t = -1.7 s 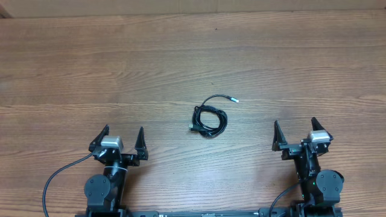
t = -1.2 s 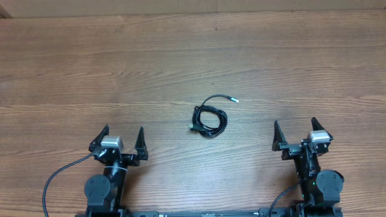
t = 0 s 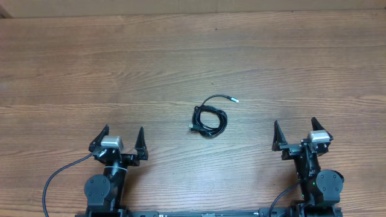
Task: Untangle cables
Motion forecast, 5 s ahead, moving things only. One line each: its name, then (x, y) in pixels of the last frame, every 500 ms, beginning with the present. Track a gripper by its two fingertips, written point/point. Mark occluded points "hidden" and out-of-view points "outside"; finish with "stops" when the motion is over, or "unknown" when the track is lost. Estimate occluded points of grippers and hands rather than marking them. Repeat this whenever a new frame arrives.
robot's left gripper: (109, 126)/(141, 128) (109, 126)/(141, 128) (109, 126)/(141, 128) (109, 126)/(141, 128) (109, 126)/(141, 128) (109, 126)/(141, 128) (109, 127)/(140, 127) (102, 125)/(134, 122) (139, 105)/(164, 106) (172, 114)/(197, 118) (190, 108)/(210, 115)

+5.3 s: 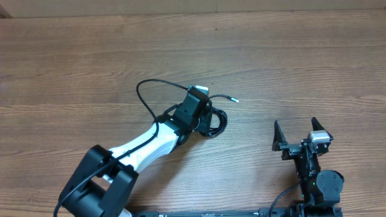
coiled black cables: (210, 119) (206, 119) (194, 116) (190, 121) (189, 123) (191, 125) (190, 126) (184, 126) (183, 126) (183, 126) (186, 125)
robot's left gripper: (192, 110)/(208, 114) (198, 117)/(200, 117) (177, 115)/(178, 114) (164, 123)/(187, 116) (170, 107)/(187, 114) (173, 110)/(186, 120) (177, 116)/(177, 116) (154, 130)/(177, 127) (162, 111)/(181, 122) (177, 113)/(185, 122) (182, 117)/(182, 117)

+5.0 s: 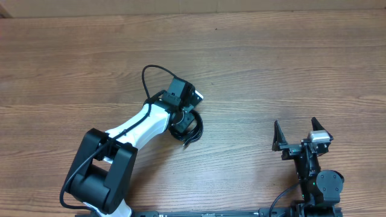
coiled black cables: (186, 125) (193, 117) (197, 112) (196, 112) (196, 109) (198, 101) (204, 102) (210, 107) (212, 109) stops
robot's left gripper: (182, 117)/(182, 117) (178, 104)/(190, 104) (175, 104)/(194, 103) (180, 107)/(191, 109) (185, 111)/(185, 111) (186, 93)/(187, 93) (194, 97)/(194, 97) (202, 101)/(202, 101) (203, 101)/(204, 102) (202, 107)/(202, 107) (202, 106)/(203, 106)
robot's right gripper: (278, 122)/(312, 119) (278, 122)/(312, 119) (278, 122)/(312, 119) (278, 122)/(312, 119) (278, 122)/(312, 119) (274, 122)/(307, 116) (252, 136)/(274, 120) (240, 124)/(245, 106) (242, 89)/(251, 84) (238, 68)/(250, 73) (226, 90)/(237, 95)

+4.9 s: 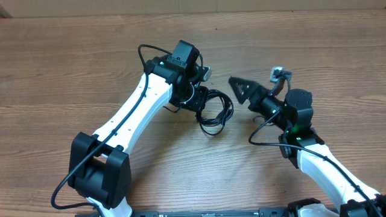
coiled black cables: (215, 110) (213, 109) (212, 104) (214, 102) (216, 101) (221, 99) (228, 99) (229, 97) (226, 99) (230, 103) (225, 107)
robot's left gripper: (202, 106)/(202, 106) (203, 105)/(203, 105) (199, 99)/(200, 100) (200, 99)/(200, 99) (204, 101)/(205, 101) (214, 95)/(214, 95) (223, 99)/(223, 100) (218, 98)/(218, 98) (212, 101)/(212, 101) (217, 104)/(217, 104) (213, 109)/(213, 109)
robot's right gripper: (230, 81)/(242, 86) (219, 105)/(230, 111) (219, 112)/(225, 116) (220, 108)/(223, 111) (222, 104)/(223, 104) (233, 94)/(234, 95) (236, 91)/(238, 93) (240, 82)/(247, 88) (264, 58)/(273, 66) (254, 75)/(264, 84) (240, 93)/(246, 96)

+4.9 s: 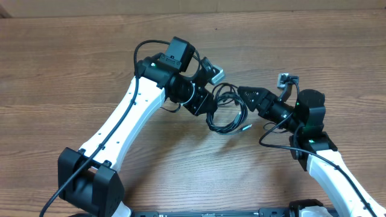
coiled black cables: (227, 110) (216, 94) (206, 85) (202, 82) (212, 86) (218, 89) (223, 90) (223, 90) (226, 92) (226, 95) (227, 98)
robot's left gripper: (215, 109)/(215, 109) (198, 90)/(198, 90) (199, 88)/(199, 88) (187, 82)/(188, 82) (204, 90)/(204, 90) (211, 94)/(211, 94) (211, 91)/(211, 91) (211, 92)/(211, 92) (213, 93)/(213, 93) (220, 99)/(220, 99) (216, 106)/(216, 106)
robot's right gripper: (240, 90)/(248, 94) (237, 102)/(239, 103) (231, 105)/(233, 106) (232, 99)/(235, 100) (234, 91)/(239, 91) (235, 92)/(240, 93) (237, 92)/(244, 95) (238, 92)/(243, 95) (238, 89)/(246, 95) (242, 87)/(245, 89) (240, 90)/(240, 90)

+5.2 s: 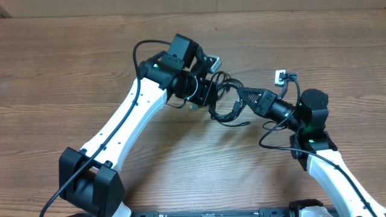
coiled black cables: (227, 99) (228, 91) (218, 88) (207, 89) (199, 91) (191, 92) (191, 94) (192, 96) (193, 98) (203, 103) (200, 102)
robot's left gripper: (216, 99)/(216, 99) (225, 80)/(225, 80) (221, 87)/(221, 87) (195, 87)/(196, 87) (192, 89)/(192, 89) (175, 91)/(175, 91) (173, 91)/(173, 91) (175, 97)/(175, 97) (179, 102)/(179, 102) (190, 106)/(190, 106) (188, 103)/(188, 103)
robot's right gripper: (239, 91)/(239, 91) (230, 90)/(230, 90) (225, 94)/(225, 94) (228, 96)/(234, 100) (229, 97)/(235, 103) (224, 98)/(236, 108) (221, 100)/(231, 111) (211, 109)/(220, 117) (212, 106)/(219, 112) (211, 105)/(215, 109) (206, 105)/(206, 105)

